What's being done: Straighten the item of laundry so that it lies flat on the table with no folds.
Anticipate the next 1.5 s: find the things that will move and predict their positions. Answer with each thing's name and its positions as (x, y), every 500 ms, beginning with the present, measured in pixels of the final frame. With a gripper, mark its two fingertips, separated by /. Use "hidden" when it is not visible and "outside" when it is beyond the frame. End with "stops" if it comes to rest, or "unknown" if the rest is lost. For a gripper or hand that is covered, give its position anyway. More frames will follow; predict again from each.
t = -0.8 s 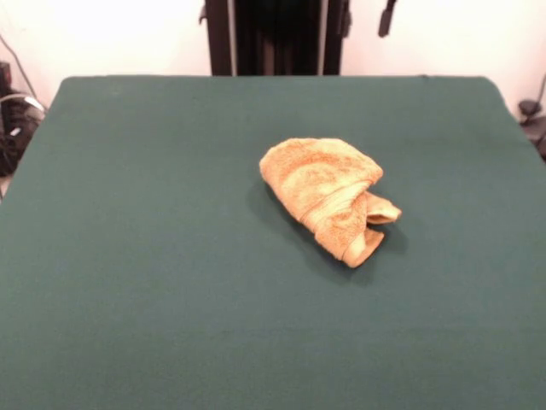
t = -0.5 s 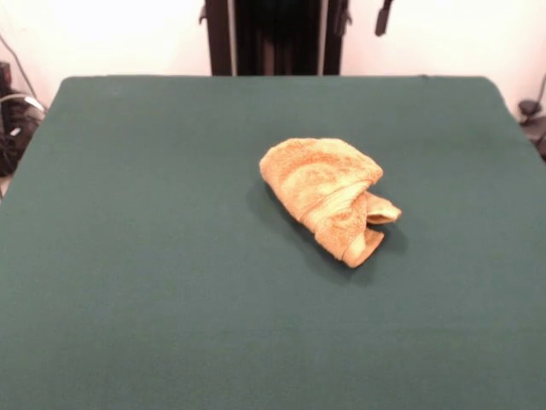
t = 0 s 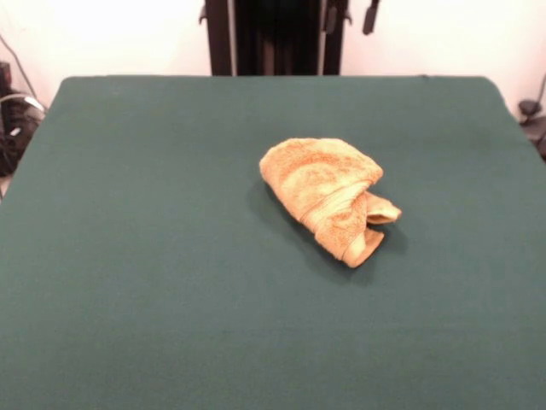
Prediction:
gripper: (363, 34)/(334, 33) (356, 43)/(328, 42) (352, 62)/(325, 60) (350, 66)/(324, 65)

